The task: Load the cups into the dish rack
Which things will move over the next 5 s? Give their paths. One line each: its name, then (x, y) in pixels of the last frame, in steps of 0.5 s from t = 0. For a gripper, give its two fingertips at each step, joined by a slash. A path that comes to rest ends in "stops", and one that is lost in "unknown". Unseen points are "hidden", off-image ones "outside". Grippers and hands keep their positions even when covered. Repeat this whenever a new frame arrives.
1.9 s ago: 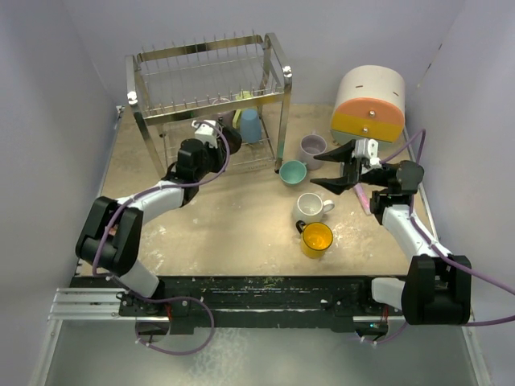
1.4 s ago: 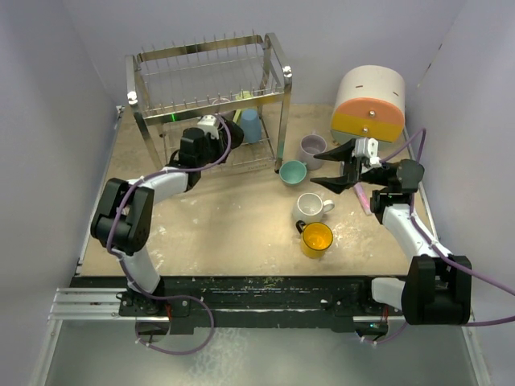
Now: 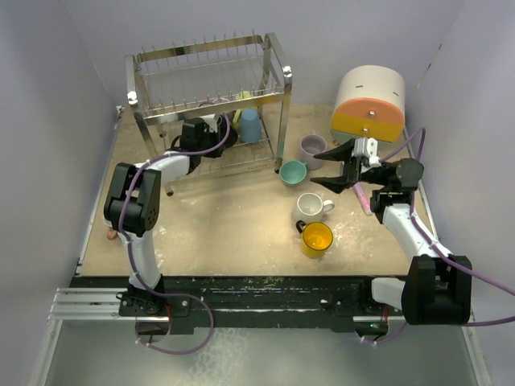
robot's left gripper: (220, 147)/(223, 147) (222, 146)/(225, 147) (217, 143)/(227, 146) (214, 135)/(224, 137) (212, 137)/(218, 138) (215, 132)/(221, 135) (212, 133)/(222, 136) (212, 140)/(219, 141) (214, 143)/(215, 143) (213, 136)/(214, 136) (214, 145)/(219, 146)

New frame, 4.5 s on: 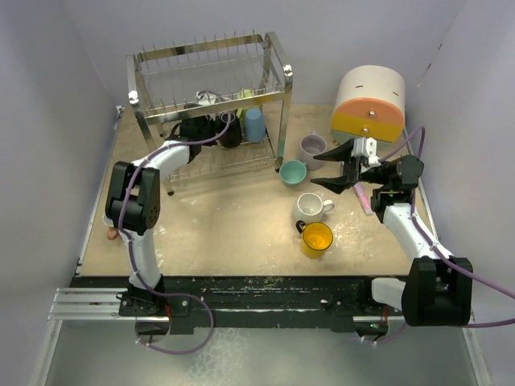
yellow mug with black handle: (315, 240) (315, 240) (315, 240) (315, 240) (315, 240) (315, 240) (315, 240) (315, 240) (317, 239) (321, 235) (327, 230)
robot's left gripper: (213, 135)/(214, 135) (215, 148)/(219, 148) (222, 162)/(227, 162) (226, 173)/(232, 175) (224, 182)/(233, 191) (220, 184)/(226, 196) (227, 192)/(233, 202) (227, 193)/(234, 201) (226, 194)/(234, 201) (227, 195)/(234, 201) (230, 198)/(236, 201)
robot's right gripper: (310, 179)/(313, 157) (310, 179)/(313, 157) (310, 179)/(313, 157) (310, 178)/(313, 157) (310, 178)/(313, 157) (312, 167)/(315, 145) (325, 212)/(327, 181) (327, 226)/(331, 200) (321, 227)/(323, 214) (320, 225)/(321, 224) (324, 219)/(324, 218)

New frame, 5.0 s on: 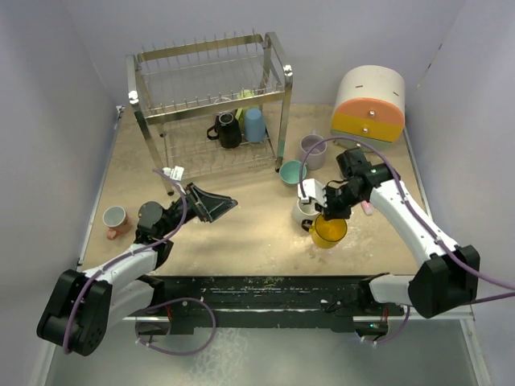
yellow mug with black handle: (327, 230) (333, 201) (333, 168) (328, 182) (322, 197) (326, 201) (326, 200) (314, 202) (294, 197) (272, 195) (255, 189)
robot's left gripper: (231, 198)/(236, 201) (246, 206)/(248, 209) (275, 212)/(273, 217) (300, 218)/(299, 221) (317, 220)/(316, 220) (322, 220)/(321, 219) (321, 219)/(321, 219) (310, 221)/(310, 221) (287, 215)/(288, 215) (267, 213)/(268, 213) (251, 206)/(252, 206)
robot's right gripper: (324, 218)/(324, 217) (334, 182)/(334, 181) (336, 160)/(336, 159) (325, 186)/(325, 185) (321, 195)/(321, 194) (322, 200)/(321, 199) (323, 200)/(323, 199) (325, 207)/(321, 197) (329, 210)/(321, 197) (321, 185)/(323, 155) (319, 186)/(328, 162)

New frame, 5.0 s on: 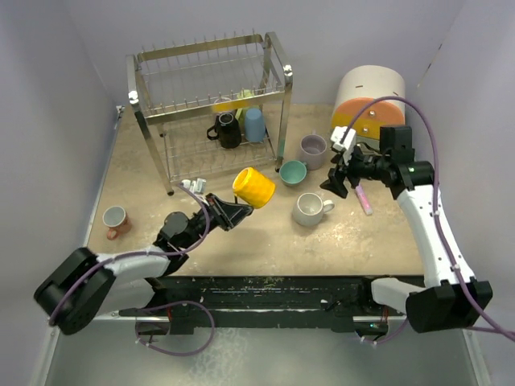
yellow mug with black handle: (253, 188) (247, 171) (237, 158) (221, 152) (209, 146) (204, 143) (200, 137) (197, 132) (197, 128) (197, 124) (196, 121)
robot's left gripper: (251, 205)/(252, 206) (243, 186)/(246, 186) (235, 175)/(237, 175) (217, 167)/(220, 167) (207, 161)/(210, 161) (200, 158)/(203, 158) (198, 150)/(201, 149) (196, 146)/(198, 146) (195, 140)/(198, 140) (196, 135)/(199, 135) (188, 132)/(206, 131)

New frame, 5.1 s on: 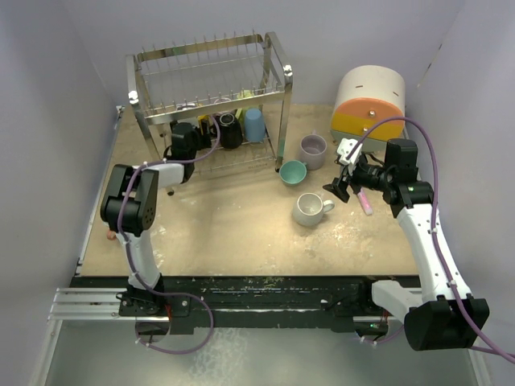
robot's left gripper: (188, 133)/(207, 133) (187, 144)/(210, 146) (190, 147)/(216, 152) (200, 159)/(223, 168) (214, 180)/(229, 185) (224, 204)/(234, 204) (229, 212)/(237, 213) stops
robot's right gripper: (324, 185)/(335, 162) (324, 185)/(335, 162) (324, 185)/(335, 161) (320, 193)/(329, 169) (317, 202)/(322, 176) (319, 208)/(316, 176) (315, 199)/(306, 172) (309, 197)/(297, 178) (300, 197)/(293, 188) (299, 199)/(294, 191) (300, 203)/(290, 187)

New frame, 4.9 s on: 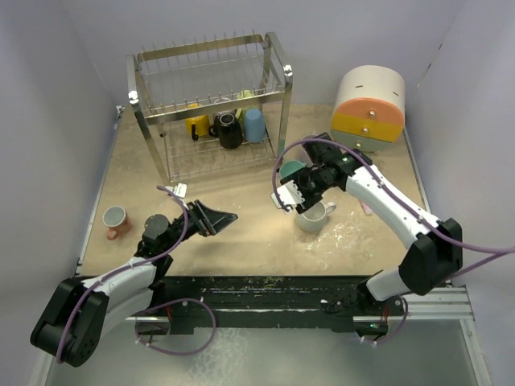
white speckled mug: (312, 215) (312, 215) (310, 216) (306, 216) (302, 212) (297, 196) (291, 176) (304, 170) stops
robot's left gripper: (228, 215)/(236, 216) (227, 215)/(236, 215) (227, 215)/(235, 215) (226, 215)/(235, 216) (229, 212)/(235, 214) (237, 203)/(240, 212) (250, 201)/(250, 212) (277, 201)/(279, 207) (305, 204)/(308, 206) (310, 194)/(313, 195) (315, 191)/(316, 191)
robot's right gripper: (299, 201)/(290, 186) (307, 209)/(297, 194) (303, 210)/(297, 202) (298, 205)/(297, 205) (298, 196)/(298, 195) (296, 178)/(296, 178) (292, 163)/(292, 162) (306, 162)/(307, 162) stops

